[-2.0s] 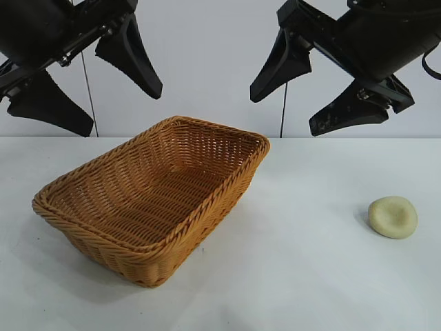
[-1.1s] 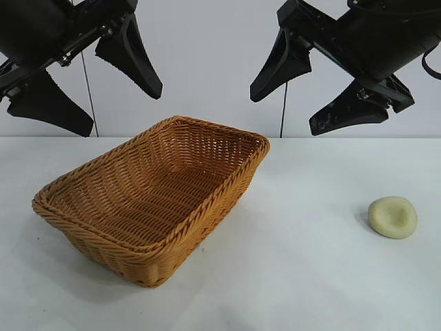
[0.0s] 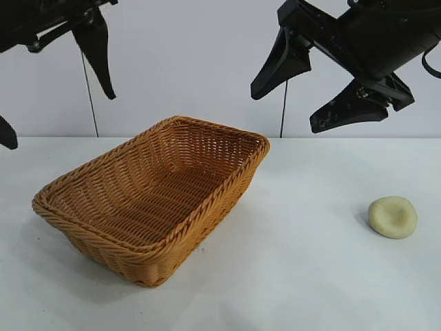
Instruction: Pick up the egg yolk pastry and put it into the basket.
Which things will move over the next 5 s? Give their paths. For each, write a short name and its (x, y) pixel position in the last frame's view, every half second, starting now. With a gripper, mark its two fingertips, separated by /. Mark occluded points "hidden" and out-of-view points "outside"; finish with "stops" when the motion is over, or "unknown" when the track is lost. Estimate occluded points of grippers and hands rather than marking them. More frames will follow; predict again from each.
brown wicker basket: (153, 198) (153, 198) (153, 198) (153, 198) (154, 198) (168, 195) (182, 170) (206, 180) (214, 192) (214, 213) (214, 214)
robot's left gripper: (32, 131)/(94, 102) (39, 195)/(93, 162) (35, 233)/(86, 195) (66, 261)/(108, 223) (73, 271)/(108, 239) (91, 256)/(96, 251) (85, 202)/(90, 198) (99, 184)/(105, 182) (111, 194)/(116, 193) (115, 216)/(120, 214) (99, 220)/(137, 210)

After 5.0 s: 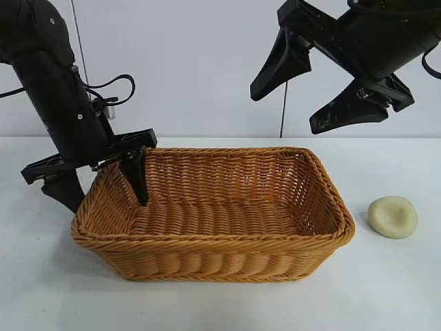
robot's left gripper: (100, 220)/(136, 211) (91, 162)/(134, 155) (52, 111)/(95, 110) outside/(25, 105) outside outside stops
robot's right gripper: (262, 107)/(301, 131) (262, 107)/(301, 131) (262, 107)/(301, 131) (262, 107)/(301, 131) (262, 108)/(301, 131) (262, 108)/(301, 131) (262, 108)/(301, 131) (263, 107)/(301, 131) (357, 115)/(403, 125) (403, 143)/outside (380, 205)/(423, 213)

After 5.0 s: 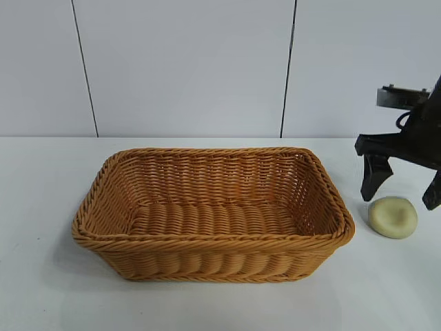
pale yellow egg yolk pastry: (393, 217) (394, 214) (399, 183) (382, 107) (276, 102) (241, 135) (226, 178) (215, 212) stops
robot's right gripper: (379, 210)/(422, 217) (389, 224)/(410, 227) (403, 198)/(412, 200) (387, 108)/(396, 109) (272, 109)/(281, 109) (215, 178)/(223, 177) (211, 217)/(221, 216) (204, 186)/(249, 183) (250, 99)/(295, 98) (364, 92)/(411, 90) (400, 91)/outside

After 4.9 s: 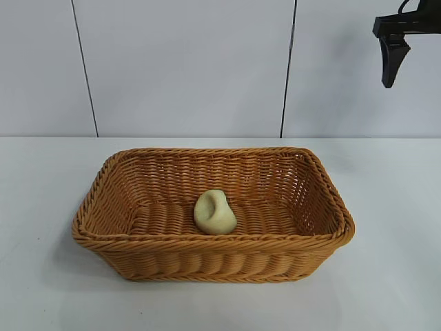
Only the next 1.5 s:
robot's right gripper: (403, 91)/outside (401, 104)/outside outside outside

